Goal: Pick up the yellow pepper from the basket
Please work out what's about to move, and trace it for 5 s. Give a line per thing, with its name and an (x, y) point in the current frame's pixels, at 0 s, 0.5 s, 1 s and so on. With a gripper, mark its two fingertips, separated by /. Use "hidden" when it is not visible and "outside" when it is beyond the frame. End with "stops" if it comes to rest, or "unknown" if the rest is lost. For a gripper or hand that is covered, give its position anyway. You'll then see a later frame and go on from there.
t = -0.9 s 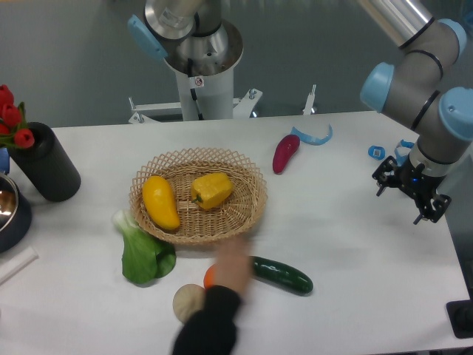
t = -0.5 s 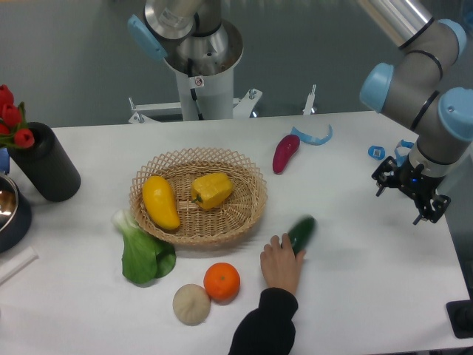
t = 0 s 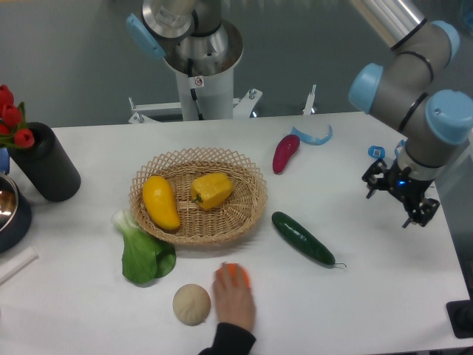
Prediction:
yellow bell pepper: (212, 190) (212, 190) (212, 190) (212, 190) (212, 190) (212, 190) (212, 190) (209, 190) (210, 191) (225, 197) (265, 210)
orange fruit: (233, 280) (250, 271) (263, 263) stops
round beige bun: (191, 304) (200, 294) (207, 287) stops
gripper: (405, 223)/(372, 197) (383, 216)/(352, 189) (349, 205)/(321, 178) (327, 199)/(296, 172) (276, 194)/(248, 166) (235, 187)/(211, 158) (226, 191)/(203, 162) (222, 198)/(199, 170) (217, 192)/(207, 180) (231, 197)/(223, 189) (271, 210)/(261, 202)

